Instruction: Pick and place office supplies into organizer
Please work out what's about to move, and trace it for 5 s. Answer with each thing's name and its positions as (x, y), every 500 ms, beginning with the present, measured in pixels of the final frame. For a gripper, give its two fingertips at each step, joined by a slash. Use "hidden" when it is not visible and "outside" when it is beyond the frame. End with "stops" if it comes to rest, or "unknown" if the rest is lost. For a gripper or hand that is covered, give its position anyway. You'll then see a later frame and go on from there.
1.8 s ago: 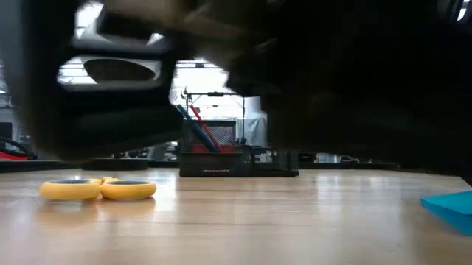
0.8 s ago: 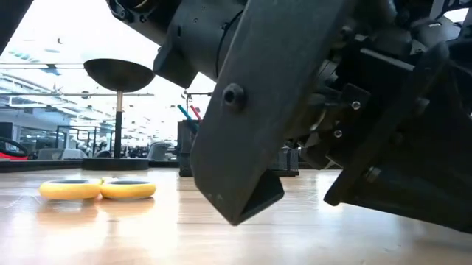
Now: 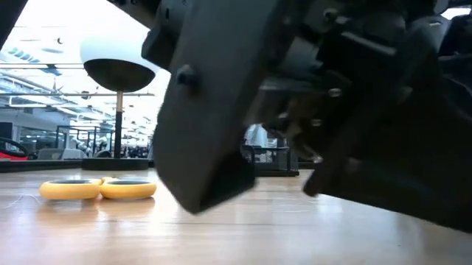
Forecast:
blue sticky note pad: hidden hidden (369, 92) (336, 111) (290, 105) (285, 109) (280, 113) (274, 117) (274, 119) (274, 121) (267, 133)
robot's left gripper: outside (398, 139)/(392, 157) (314, 162)/(299, 182) (282, 110)/(268, 124) (214, 36)/(208, 40) (163, 9)/(158, 10) outside outside (184, 13)/(180, 6) (184, 17)/(181, 11) (185, 23)/(182, 18)
robot's right gripper: outside (413, 93)/(413, 95) (367, 64)/(367, 65) (333, 92)/(333, 92) (288, 95)/(288, 95) (264, 72)/(264, 73) (278, 89)/(278, 89) (273, 108)/(273, 108) (273, 109)/(273, 109) (273, 113)/(273, 113) (267, 120)/(267, 120)

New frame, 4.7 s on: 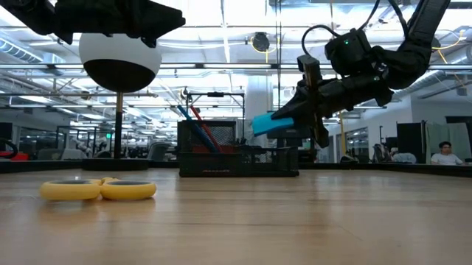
blue sticky note pad: (274, 124) (262, 139) (258, 146) (259, 144) (262, 148) (266, 167) stops
robot's left gripper: (185, 21)/(182, 16) (185, 24)/(182, 18) (185, 26)/(182, 20) (185, 26)/(182, 20) (185, 26)/(182, 20) (185, 26)/(182, 20) (183, 34)/(179, 28) (163, 49)/(155, 47) outside outside (81, 9)/(46, 11)
robot's right gripper: (273, 115)/(273, 116) (259, 131)/(259, 131) (258, 135)/(259, 139) (256, 124)/(261, 139) (259, 106)/(264, 123) (257, 90)/(261, 107) (254, 89)/(259, 103) (250, 75)/(253, 90) (249, 63)/(250, 79) (248, 55)/(248, 71) (248, 56)/(248, 72)

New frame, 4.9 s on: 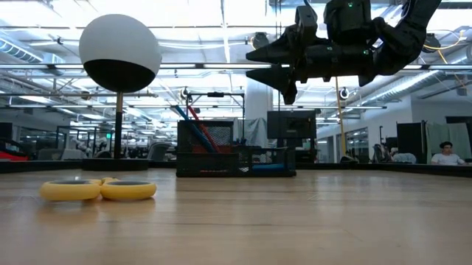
yellow-handled scissors: (98, 188) (98, 188) (98, 188) (98, 188) (99, 189) (100, 189) (114, 177) (135, 163) (144, 58) (154, 23) (168, 13)
robot's left gripper: outside (73, 13)/(31, 15) (58, 89)/(9, 95) (67, 149)/(19, 157) (80, 201)/(36, 211) (51, 209)/(48, 210) (79, 180)/(78, 181) (100, 168)/(100, 168) (137, 45)/(137, 45) outside outside
robot's right gripper: (248, 56)/(248, 71) (248, 57)/(248, 72) (248, 57)/(248, 72) (248, 57)/(248, 72) (248, 56)/(248, 72) (248, 57)/(248, 72) (248, 56)/(248, 72) (248, 48)/(248, 65) (248, 45)/(247, 61) (248, 42)/(247, 59) (249, 41)/(247, 58)

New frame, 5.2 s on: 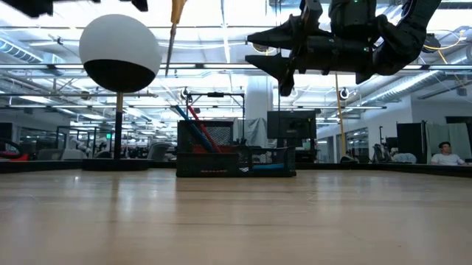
yellow-handled scissors: (176, 16) (179, 38) (192, 57) (198, 81) (200, 89) (210, 102) (219, 114) (225, 121) stops
red pen: (206, 132) (206, 132) (206, 132) (206, 132) (207, 132) (213, 131) (220, 129) (223, 128) stops
robot's left gripper: outside outside (191, 22)/(191, 22) (201, 53)/(201, 53) (203, 58)/(203, 55) (203, 56)/(202, 50) (194, 50)/(192, 44) (165, 45)/(162, 41) (118, 48)/(104, 46) (44, 84)/(10, 86) outside

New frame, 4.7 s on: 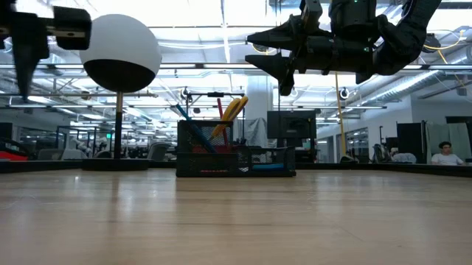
robot's left gripper: (21, 100)/outside outside outside outside outside outside outside outside outside outside (60, 90)/(59, 91)

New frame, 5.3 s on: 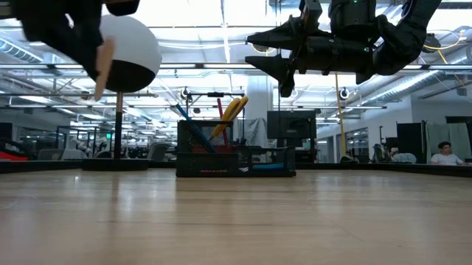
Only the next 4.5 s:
pale pink pen: (104, 68) (143, 61) (182, 55) (211, 55) (199, 73) (194, 79) (198, 100) (205, 132) stops
robot's left gripper: (103, 74)/(102, 74) (173, 33)/(172, 33) (204, 31)/(204, 31) (217, 45)/(217, 45) (198, 71)/(198, 71) (196, 72)/(196, 72) (196, 72)/(197, 70) (195, 68)/(196, 65) (175, 59)/(174, 56) (152, 25)/(149, 19)
robot's right gripper: (249, 39)/(247, 57) (250, 29)/(247, 48) (250, 28)/(247, 47) (250, 28)/(247, 47) (249, 28)/(247, 47) (249, 28)/(247, 47) (249, 28)/(247, 47) (249, 28)/(247, 47) (256, 18)/(251, 37) outside

